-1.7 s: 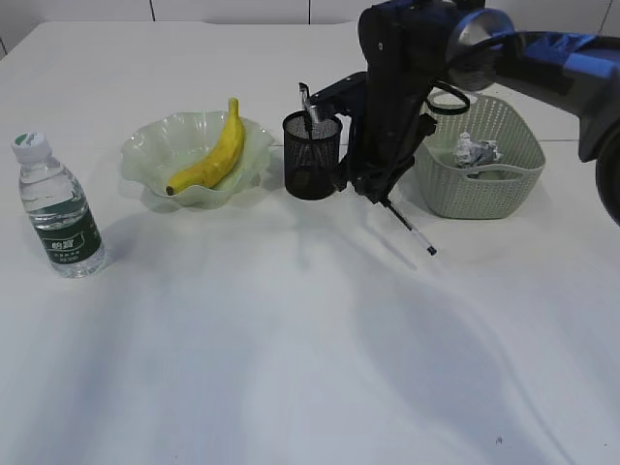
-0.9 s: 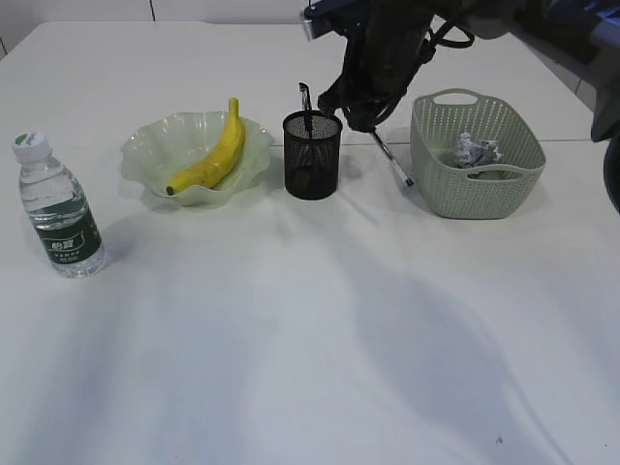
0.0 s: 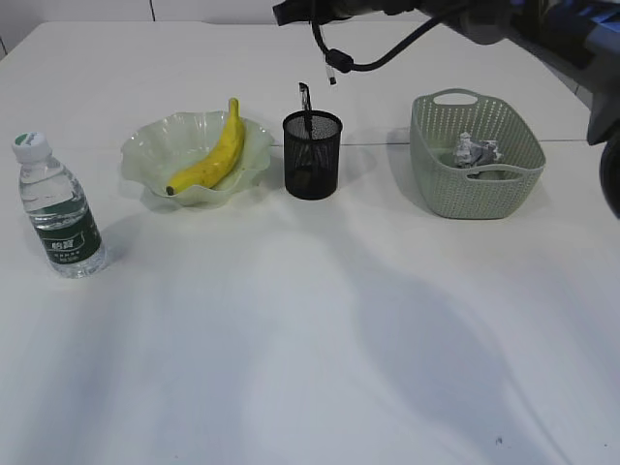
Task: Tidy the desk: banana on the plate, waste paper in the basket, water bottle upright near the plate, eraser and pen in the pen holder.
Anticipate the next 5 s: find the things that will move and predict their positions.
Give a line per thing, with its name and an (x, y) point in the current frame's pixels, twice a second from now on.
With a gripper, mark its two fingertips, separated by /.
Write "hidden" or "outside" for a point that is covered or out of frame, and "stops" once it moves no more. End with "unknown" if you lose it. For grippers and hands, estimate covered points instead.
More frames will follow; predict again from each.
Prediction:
black and clear pen: (322, 38) (319, 43) (315, 48) (313, 58) (313, 87) (314, 115) (314, 119) (314, 117) (315, 110) stops
robot's right gripper: outside (309, 1)/outside (314, 2)/(321, 1) (311, 41)/(317, 40) (311, 63)/(317, 61) (314, 99)/(319, 98) (314, 102)/(320, 101) (314, 100)/(320, 99) (314, 95)/(320, 94) (314, 88)/(321, 87) (313, 85)/(322, 84)

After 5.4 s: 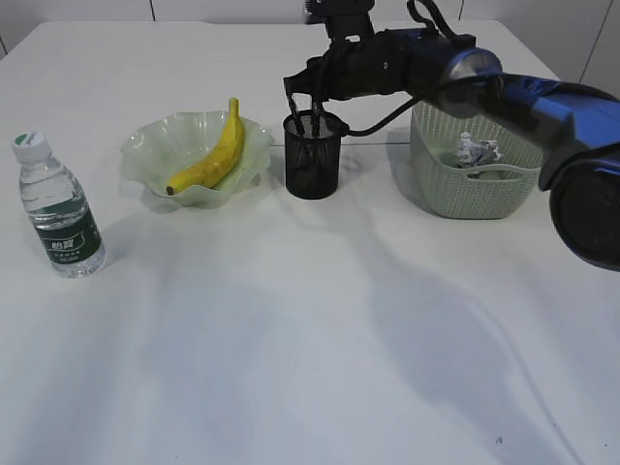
robot's right gripper: (309, 83)/(326, 79) (322, 48)/(340, 46) (332, 6)/(346, 4) outside outside outside outside outside outside stops

